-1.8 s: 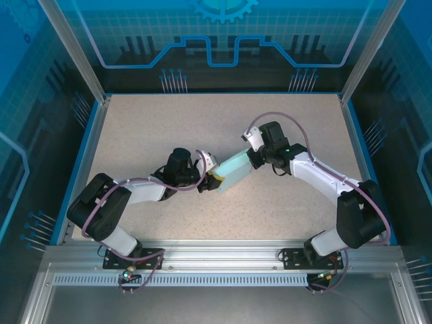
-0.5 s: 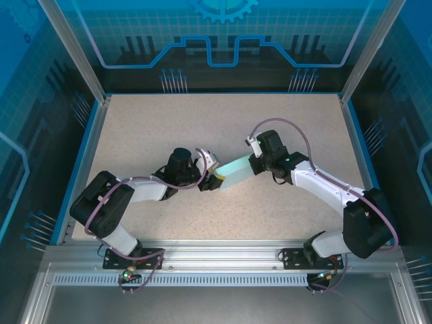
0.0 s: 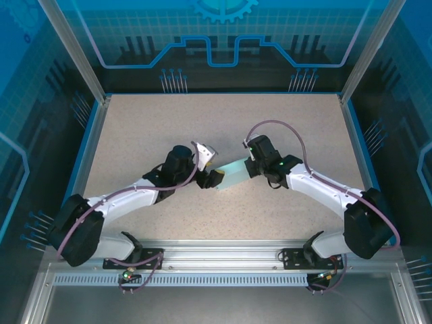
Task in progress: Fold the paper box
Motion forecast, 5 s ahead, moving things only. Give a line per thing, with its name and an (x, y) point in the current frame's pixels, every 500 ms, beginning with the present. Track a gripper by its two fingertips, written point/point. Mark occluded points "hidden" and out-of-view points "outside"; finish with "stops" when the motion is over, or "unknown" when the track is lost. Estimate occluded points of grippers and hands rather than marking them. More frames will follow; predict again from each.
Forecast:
light blue paper box: (234, 173) (234, 173) (234, 173) (235, 173) (237, 174) (239, 175) (242, 178) (244, 182) (246, 185) stops
robot's left gripper: (212, 162)/(223, 173) (211, 168)/(217, 172) (213, 171)/(214, 172) (215, 169)/(215, 169) (218, 168)/(218, 168) (219, 170)/(220, 170) (222, 173)/(222, 173) (225, 175)/(225, 175) (226, 176)/(226, 176) (221, 177)/(229, 181) (218, 179)/(230, 187)
robot's right gripper: (254, 160)/(254, 160) (254, 160)/(255, 160) (255, 160)/(255, 160) (256, 161)/(256, 161) (258, 163)/(258, 163) (260, 165)/(261, 165) (259, 172)/(265, 169) (256, 163)/(267, 159) (260, 176)/(270, 174) stops

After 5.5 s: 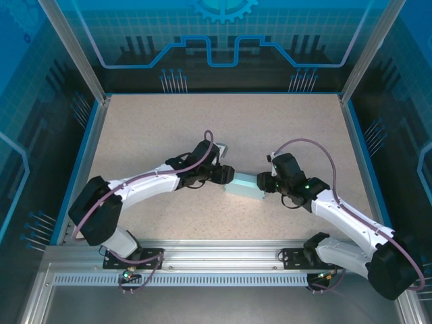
light blue paper box: (245, 186) (245, 185) (246, 185) (245, 184) (243, 179) (235, 157) (232, 161) (234, 168) stops
robot's left gripper: (219, 171)/(231, 174) (222, 175)/(231, 177) (222, 175)/(231, 177) (224, 176)/(231, 177) (223, 174)/(228, 174) (214, 156)/(219, 155) (211, 168)/(216, 168) (207, 177)/(217, 176) (178, 148)/(196, 150) (142, 153)/(167, 153) (142, 156)/(165, 156)
robot's right gripper: (261, 179)/(270, 178) (261, 180)/(271, 179) (265, 187)/(277, 187) (262, 184)/(270, 185) (259, 179)/(265, 180) (248, 152)/(254, 151) (245, 161)/(251, 160) (253, 178)/(262, 177) (275, 153)/(295, 150) (290, 166)/(316, 165) (287, 160)/(311, 158)

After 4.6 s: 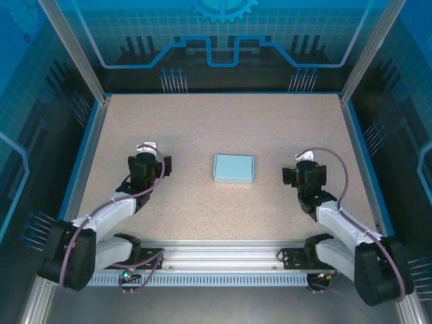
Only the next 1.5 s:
robot's right gripper: (291, 168)/(316, 167) (283, 158)/(307, 155) (279, 152)/(301, 149) (278, 152)/(301, 149)

